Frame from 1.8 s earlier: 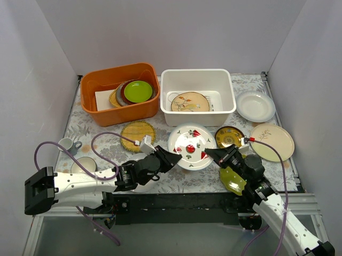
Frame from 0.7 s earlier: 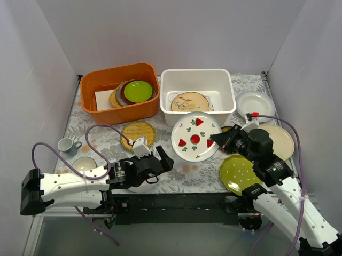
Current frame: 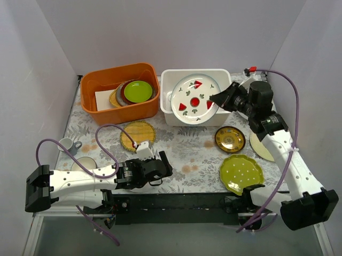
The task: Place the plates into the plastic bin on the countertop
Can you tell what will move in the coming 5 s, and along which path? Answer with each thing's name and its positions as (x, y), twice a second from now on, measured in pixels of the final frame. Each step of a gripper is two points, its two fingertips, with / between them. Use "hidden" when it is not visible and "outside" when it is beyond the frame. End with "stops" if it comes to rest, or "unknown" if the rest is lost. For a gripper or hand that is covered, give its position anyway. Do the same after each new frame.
white watermelon-pattern plate: (196, 99) (201, 90) (200, 89) (198, 92) (196, 95) (194, 97) (193, 100) (193, 102) (194, 104) stops
robot's right gripper: (212, 97)/(212, 97) (216, 89)/(217, 89) (215, 87)/(215, 87) (212, 92)/(213, 92) (210, 92)/(210, 93) (206, 97)/(207, 97) (205, 100)/(205, 100) (203, 100)/(206, 102) (203, 102)/(209, 106) (204, 101)/(215, 106) (210, 87)/(222, 92)

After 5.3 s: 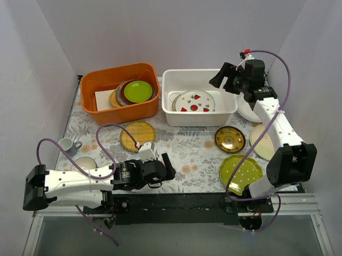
green polka-dot plate: (242, 175) (242, 175) (242, 175) (242, 175) (242, 175) (243, 175) (243, 175) (239, 175) (223, 172) (211, 165) (206, 159)
robot's left gripper: (156, 175)/(175, 171) (160, 175)/(179, 172) (174, 174)/(193, 171) (196, 176)/(214, 175) (212, 176)/(228, 176) (220, 176)/(230, 176) (222, 177)/(224, 177) (218, 177)/(220, 176) (202, 175)/(204, 175) (190, 167)/(192, 167) (183, 162)/(185, 162)
robot's right gripper: (211, 81)/(224, 85) (217, 90)/(231, 92) (224, 108)/(239, 109) (224, 132)/(239, 134) (221, 146)/(235, 149) (219, 145)/(233, 150) (220, 145)/(233, 149) (220, 145)/(233, 149) (220, 145)/(233, 149) (219, 145)/(232, 149) (218, 148)/(230, 152)

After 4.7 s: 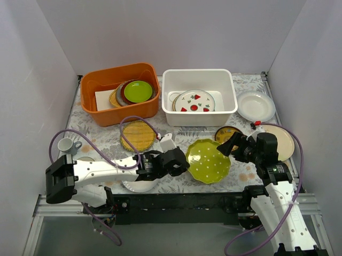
green polka-dot plate: (208, 161) (205, 157) (203, 156) (203, 156) (202, 160) (202, 162) (204, 153) (204, 135) (204, 115) (202, 101) (199, 89)
robot's left gripper: (187, 165)/(189, 164) (183, 160)/(185, 160) (183, 161)/(185, 160) (181, 161)/(183, 160) (178, 161)/(184, 159) (171, 157)/(190, 153) (159, 163)/(179, 159) (149, 170)/(169, 166) (149, 172)/(169, 168) (147, 174)/(167, 170) (148, 174)/(167, 170)
robot's right gripper: (218, 147)/(231, 151) (215, 150)/(227, 154) (216, 151)/(220, 153) (217, 150)/(218, 150) (217, 151)/(218, 151) (217, 153)/(219, 153) (220, 145)/(222, 146) (221, 127)/(223, 128) (220, 103)/(222, 104) (218, 90)/(220, 91) (214, 80)/(216, 81)

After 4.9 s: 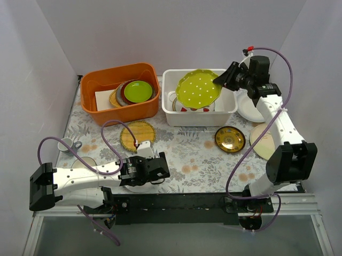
green polka-dot plate: (199, 89) (197, 90) (193, 94) (192, 99) (192, 103) stops
robot's left gripper: (147, 174)/(167, 170) (147, 175)/(167, 171) (147, 176)/(166, 172) (146, 176)/(165, 172) (145, 177)/(165, 173) (145, 177)/(164, 173) (145, 178)/(164, 173) (145, 178)/(164, 174) (145, 178)/(164, 174) (144, 179)/(163, 175) (143, 181)/(162, 177)
robot's right gripper: (214, 80)/(216, 81) (212, 83)/(214, 84) (208, 88)/(209, 89) (206, 94)/(208, 95) (205, 98)/(207, 99) (201, 102)/(208, 105) (202, 99)/(211, 102) (208, 76)/(222, 80) (226, 92)/(238, 97) (238, 110)/(250, 119) (247, 129)/(256, 141)

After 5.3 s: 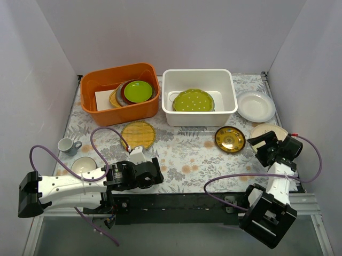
cream plate with twig motif: (272, 142) (272, 142) (272, 142) (272, 142) (272, 142) (272, 142) (272, 142) (272, 142) (271, 143) (268, 144) (257, 147)
small yellow brown-rimmed plate: (230, 139) (230, 139) (230, 139) (230, 139) (230, 139) (230, 139) (230, 139) (230, 139) (230, 139) (229, 139) (219, 139)
robot's left gripper: (144, 181)/(163, 177) (144, 181)/(163, 177) (143, 182)/(162, 178) (144, 182)/(163, 178) (144, 183)/(163, 179) (146, 183)/(164, 179) (146, 183)/(165, 180) (148, 183)/(167, 179) (150, 182)/(169, 178) stops
robot's right gripper: (249, 140)/(256, 154) (252, 146)/(257, 161) (257, 154)/(258, 162) (255, 160)/(255, 160) (250, 160)/(250, 160) (249, 147)/(249, 147) (264, 146)/(264, 146) (266, 148)/(266, 148) (259, 150)/(259, 150) (250, 147)/(250, 147) (238, 150)/(238, 150)

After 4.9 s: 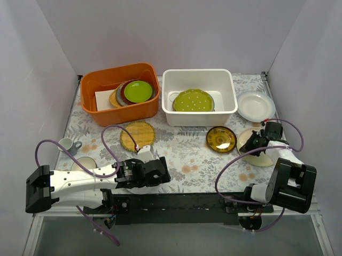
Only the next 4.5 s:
cream plate with twig motif: (259, 147) (244, 151) (233, 156) (228, 161) (229, 161) (230, 161) (230, 161) (230, 160) (230, 162) (226, 166)
small yellow brown-rimmed plate: (221, 139) (208, 139) (199, 139) stops
robot's left gripper: (151, 181)/(170, 177) (152, 180)/(171, 176) (155, 180)/(174, 177) (174, 177)/(194, 173) (194, 176)/(211, 173) (202, 173)/(217, 171) (204, 170)/(215, 168) (209, 169)/(216, 166) (213, 167)/(214, 167) (201, 170)/(202, 169)
robot's right gripper: (240, 149)/(240, 149) (227, 156)/(227, 156) (218, 165)/(218, 165) (218, 164)/(218, 164) (225, 153)/(228, 154) (235, 150)/(242, 155) (244, 149)/(251, 156) (247, 150)/(253, 156) (246, 149)/(251, 156) (242, 146)/(247, 152)

